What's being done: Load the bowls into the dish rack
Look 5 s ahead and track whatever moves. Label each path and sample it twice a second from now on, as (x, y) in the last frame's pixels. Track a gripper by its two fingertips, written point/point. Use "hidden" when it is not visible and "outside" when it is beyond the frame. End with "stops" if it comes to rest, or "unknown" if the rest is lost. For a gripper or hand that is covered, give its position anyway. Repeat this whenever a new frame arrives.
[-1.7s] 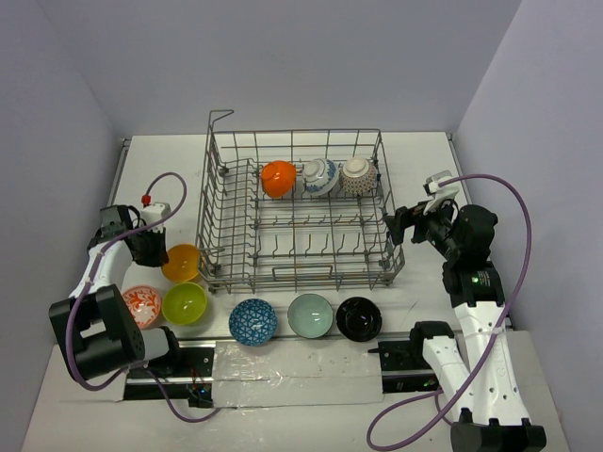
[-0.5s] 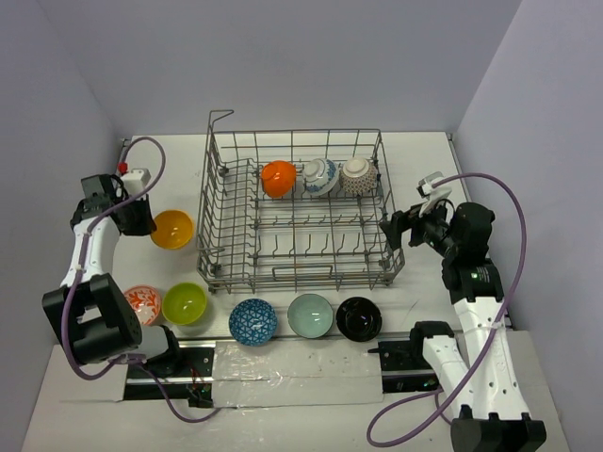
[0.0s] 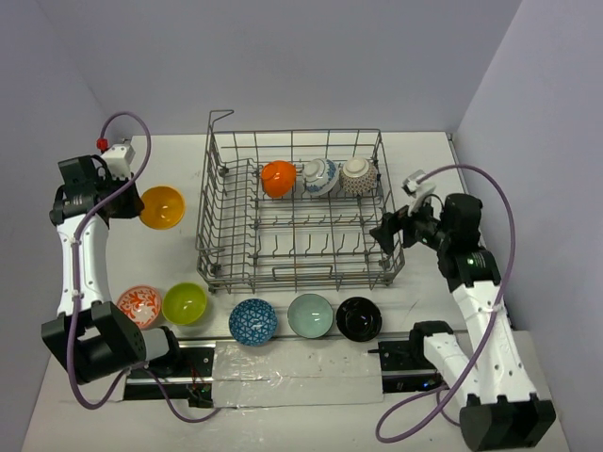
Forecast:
yellow bowl: (161, 207) (153, 191) (156, 176) (191, 167) (250, 177) (284, 199) (294, 212) (295, 217) stops
robot's left gripper: (142, 206)/(143, 206) (131, 187)/(132, 187) (124, 171)/(126, 171) (172, 161)/(173, 161) (245, 163)/(246, 163) (276, 188)/(277, 189) (287, 199)/(288, 200) (291, 202)/(291, 203) stops
robot's right gripper: (369, 230)/(396, 213) (367, 229)/(372, 224) (358, 230)/(374, 216) (357, 228)/(375, 212) (353, 213)/(368, 188) (320, 225)/(326, 195) (309, 234)/(312, 203) (303, 239)/(305, 210) (302, 239)/(302, 224) (297, 238)/(297, 236) (296, 238)/(296, 236)

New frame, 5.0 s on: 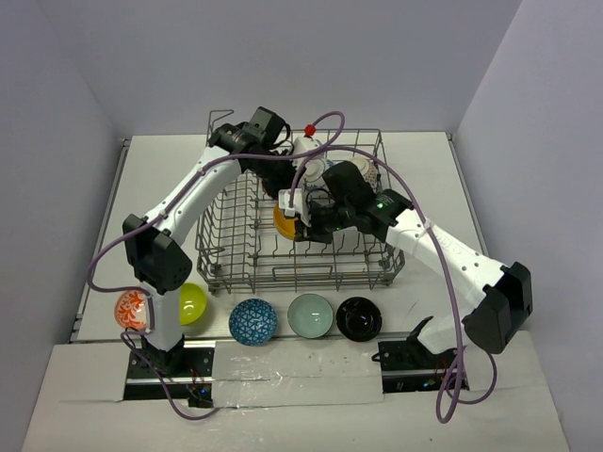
yellow bowl: (294, 218) (293, 212) (293, 208) (294, 207) (293, 204) (287, 209) (281, 214) (279, 212) (277, 210) (275, 210) (269, 217)
robot's left gripper: (294, 201)/(295, 202) (292, 198)/(293, 199) (292, 188)/(296, 192) (288, 176)/(297, 183) (237, 147)/(252, 152) (166, 150)/(186, 151) (145, 165)/(166, 164) (131, 166)/(152, 164) (130, 171)/(150, 168) (132, 174)/(153, 171) (134, 175)/(155, 172)
robot's right gripper: (296, 238)/(296, 236) (294, 234)/(294, 232) (293, 227)/(293, 226) (294, 228)/(294, 227) (291, 224)/(291, 222) (278, 199)/(279, 198) (276, 210)/(276, 210) (279, 192)/(279, 193) (281, 196)/(281, 196) (276, 203)/(276, 203) (267, 216)/(267, 216)

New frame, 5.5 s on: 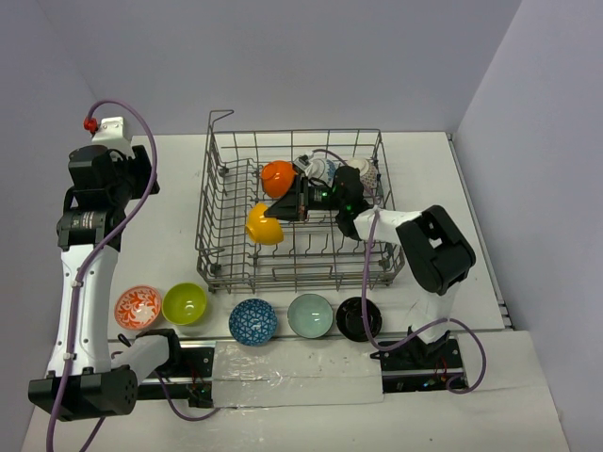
yellow bowl: (265, 224) (265, 223) (266, 222) (271, 221) (275, 219) (277, 218) (278, 224) (278, 229) stops
robot's left gripper: (134, 175)/(155, 172) (136, 175)/(157, 172) (137, 177)/(158, 174) (139, 177)/(160, 175) (140, 178)/(162, 176) (141, 180)/(163, 178) (143, 180)/(164, 178) (142, 180)/(164, 178) (145, 181)/(166, 180) (152, 188)/(172, 188) (161, 188)/(179, 188)
robot's right gripper: (264, 214)/(264, 215) (267, 211)/(267, 211) (268, 212)/(268, 212) (276, 210)/(276, 211) (282, 208)/(283, 209) (284, 208)/(284, 209) (289, 206)/(290, 208) (290, 205)/(292, 207) (290, 197)/(293, 198) (317, 175)/(327, 169) (371, 173)/(386, 169)

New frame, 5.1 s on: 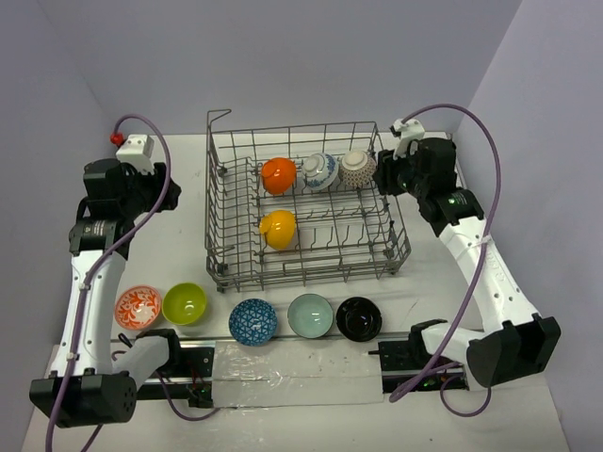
yellow bowl: (278, 230) (278, 230) (278, 230) (278, 230) (278, 230) (278, 229) (278, 227) (278, 224) (278, 220) (277, 216) (276, 213)
grey wire dish rack: (302, 206) (302, 206) (302, 206) (302, 206) (302, 206) (302, 206) (303, 205) (303, 201) (303, 198) (302, 195) (301, 192)
solid orange bowl: (278, 175) (278, 175) (278, 175) (278, 175) (278, 175) (278, 175) (279, 174) (280, 171) (280, 167) (280, 165) (281, 162)
white bowl with blue flowers: (320, 171) (320, 171) (320, 171) (320, 171) (320, 171) (320, 171) (320, 170) (321, 168) (321, 164) (321, 162) (321, 159)
robot's left gripper: (162, 188)/(180, 188) (176, 184)/(193, 185) (183, 182)/(200, 184) (191, 186)/(207, 189) (197, 189)/(212, 192) (208, 190)/(212, 191) (208, 188)/(212, 189) (208, 184)/(212, 185) (209, 178)/(212, 179) (208, 174)/(212, 175) (209, 170)/(212, 170)
robot's right gripper: (373, 176)/(387, 172) (387, 191)/(402, 188) (389, 192)/(403, 190) (390, 197)/(400, 195) (395, 196)/(395, 196) (395, 196)/(395, 196) (395, 196)/(395, 196) (395, 195)/(395, 195) (394, 191)/(394, 191) stops

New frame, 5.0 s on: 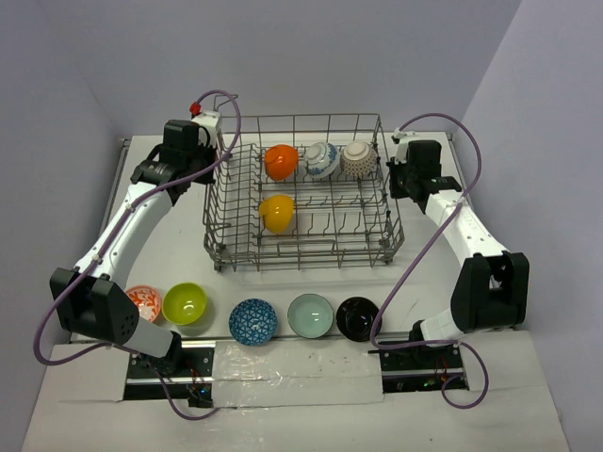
robot's left gripper: (209, 170)/(212, 170) (209, 169)/(212, 170) (207, 169)/(212, 170) (200, 165)/(212, 167) (192, 159)/(206, 162) (182, 164)/(196, 166) (151, 163)/(166, 164) (119, 187)/(135, 185) (117, 218)/(131, 216) (124, 260)/(136, 260) (121, 275)/(132, 275)
robot's right gripper: (392, 187)/(392, 187) (392, 187)/(392, 187) (390, 188)/(393, 187) (384, 193)/(393, 191) (380, 196)/(394, 193) (383, 191)/(401, 187) (387, 179)/(406, 174) (354, 206)/(364, 191) (341, 232)/(348, 216) stops

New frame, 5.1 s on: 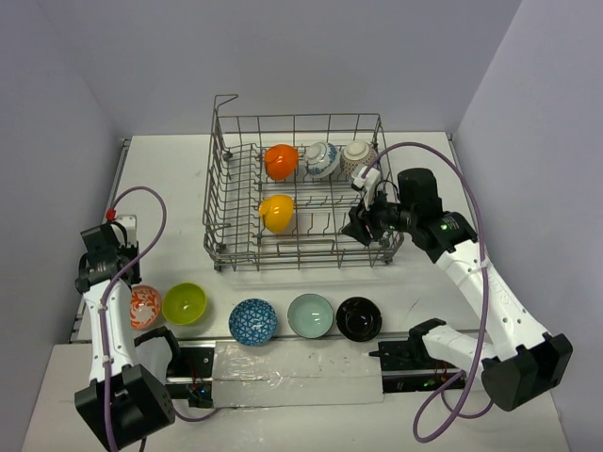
robot's left gripper: (121, 277)/(132, 276) (118, 282)/(129, 281) (125, 292)/(131, 292) (125, 298)/(135, 297) (121, 297)/(130, 296) (120, 297)/(129, 296) (119, 296)/(126, 295) (120, 295)/(125, 295) (121, 293)/(125, 293) (120, 293)/(127, 292) (122, 288)/(129, 288)

